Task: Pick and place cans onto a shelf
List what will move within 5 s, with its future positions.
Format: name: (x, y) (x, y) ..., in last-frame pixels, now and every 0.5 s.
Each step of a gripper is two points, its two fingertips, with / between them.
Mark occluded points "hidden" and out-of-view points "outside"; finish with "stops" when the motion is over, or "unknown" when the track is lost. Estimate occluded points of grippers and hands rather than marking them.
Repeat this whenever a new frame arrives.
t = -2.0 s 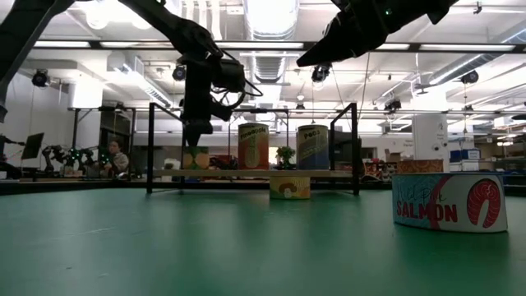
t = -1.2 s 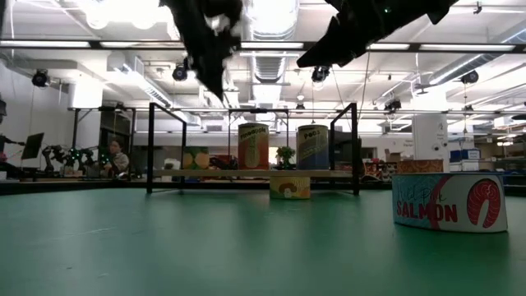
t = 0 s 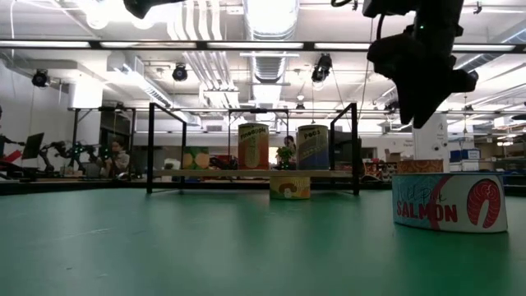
orange patterned can: (420, 182) (420, 182) (419, 182) (408, 169) (350, 109) (268, 69) (219, 83) (207, 117) (195, 151) (193, 155) (193, 155)
robot's left gripper: outside outside outside (186, 2)/(186, 2) outside outside outside outside outside outside (176, 9)/(176, 9)
robot's right gripper: (405, 124)/(415, 127) (399, 150)/(428, 149) (410, 173)/(435, 164) (410, 179)/(427, 172) (342, 100)/(361, 107) (259, 60)/(276, 66) (203, 91)/(215, 89) (197, 141)/(206, 134) (193, 149)/(204, 140) (192, 111)/(203, 106) (224, 59)/(234, 59)

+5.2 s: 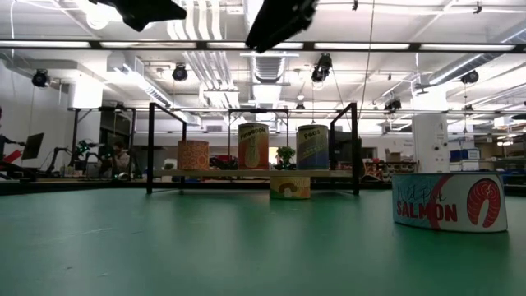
orange patterned can: (193, 155) (193, 155) (193, 155) (193, 155) (191, 155) (187, 155) (183, 155) stops
robot's left gripper: (184, 16)/(184, 16) (188, 90)/(188, 90) (190, 128)/(190, 128) (194, 142)/(194, 142) (188, 148)/(188, 148) (181, 147)/(181, 147) (197, 129)/(197, 129) (208, 123)/(208, 123) (213, 107)/(213, 107) (239, 101)/(239, 101) (253, 123)/(253, 123)
robot's right gripper: (249, 50)/(258, 54) (274, 20)/(280, 27) (291, 22)/(294, 28) (295, 31)/(297, 36) (295, 31)/(297, 36) (295, 31)/(297, 36) (295, 31)/(297, 36) (297, 36)/(298, 40) stops

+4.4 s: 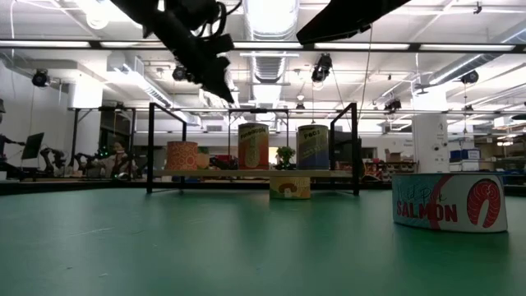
robot's left gripper: (232, 102)/(232, 102) (254, 120)/(254, 120) (254, 126)/(254, 126) (257, 125)/(257, 125) (259, 118)/(259, 118) (259, 98)/(259, 98) (258, 130)/(258, 130) (260, 133)/(260, 133) (260, 131)/(260, 131) (264, 113)/(264, 113) (258, 44)/(258, 44)

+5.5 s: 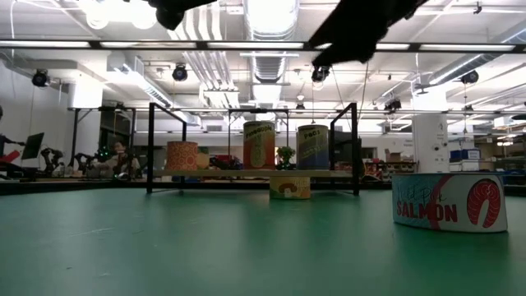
short yellow can: (290, 187) (290, 187) (290, 187) (290, 187) (290, 187) (289, 187) (271, 170) (249, 147) (226, 97) (218, 98) (215, 113)
robot's left gripper: outside (205, 3)/(205, 3) outside outside outside outside (191, 4)/(190, 4) (194, 15)/(194, 15) (184, 2)/(184, 2) (172, 0)/(172, 0) (172, 1)/(172, 1)
robot's right gripper: (310, 44)/(312, 63) (334, 48)/(337, 79) (321, 51)/(324, 80) (299, 141)/(304, 138) (304, 187)/(313, 180) (293, 197)/(305, 190) (280, 193)/(291, 188) (252, 163)/(264, 160) (225, 96)/(234, 95) (220, 111)/(226, 106) (219, 120)/(223, 114)

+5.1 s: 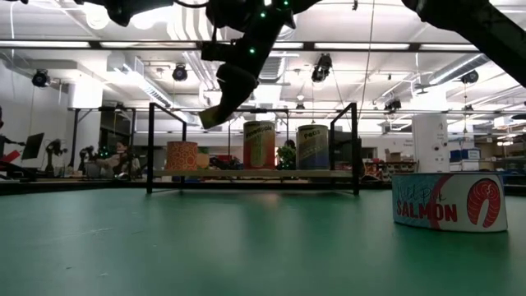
short yellow can: (215, 116) (215, 122) (212, 129) (209, 142) (214, 154) (224, 161) stops
robot's left gripper: (171, 1)/(171, 1) (171, 1)/(171, 1) (173, 0)/(173, 0) outside outside outside (184, 15)/(184, 15) (214, 101)/(214, 101) (229, 145)/(229, 145) (221, 153)/(221, 153) (221, 152)/(221, 152)
robot's right gripper: (221, 121)/(225, 116) (224, 125)/(226, 120) (218, 136)/(221, 129) (215, 148)/(218, 139) (214, 152)/(219, 141) (215, 141)/(220, 131) (245, 68)/(247, 69) (270, 47)/(271, 49) (296, 33)/(295, 36) (300, 35)/(299, 38) (300, 35)/(299, 38)

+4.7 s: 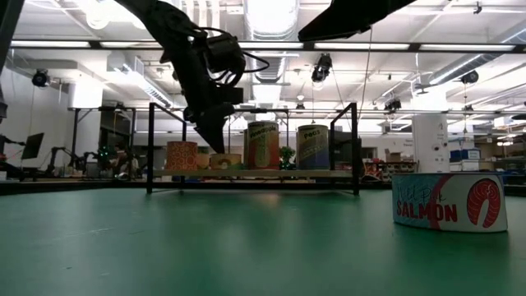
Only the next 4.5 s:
salmon can: (450, 202) (450, 202) (450, 202) (450, 202) (450, 202) (450, 202) (454, 202) (462, 201) (369, 123) (254, 74)
robot's left gripper: (221, 153)/(221, 153) (222, 142)/(222, 142) (254, 68)/(254, 68) (304, 30)/(304, 30) (374, 97)/(390, 85) (393, 136)/(450, 124) (415, 169)/(478, 166) (423, 191)/(474, 188) (366, 118)/(386, 110) (246, 47)/(245, 46)
robot's right gripper: (300, 35)/(299, 38) (302, 35)/(301, 38) (327, 1)/(321, 7) outside outside outside outside outside outside outside

